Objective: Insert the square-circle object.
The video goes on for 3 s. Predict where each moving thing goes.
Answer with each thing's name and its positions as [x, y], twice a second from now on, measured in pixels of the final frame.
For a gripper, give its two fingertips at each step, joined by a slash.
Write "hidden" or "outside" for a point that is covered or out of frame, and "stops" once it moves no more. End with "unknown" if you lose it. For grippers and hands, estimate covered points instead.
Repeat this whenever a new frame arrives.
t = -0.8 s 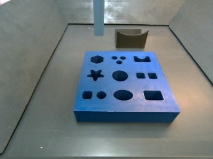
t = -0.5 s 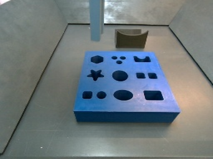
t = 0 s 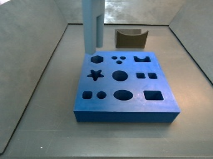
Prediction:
light blue square-circle peg: [94, 11] [96, 24] [98, 33] [100, 44] [99, 61] [97, 64] [94, 66]
white robot gripper: outside [104, 14]/[90, 10] [103, 24]/[95, 20] [102, 38]/[100, 32] [99, 57]/[99, 51] [96, 60]/[97, 54] [93, 62]/[94, 55]

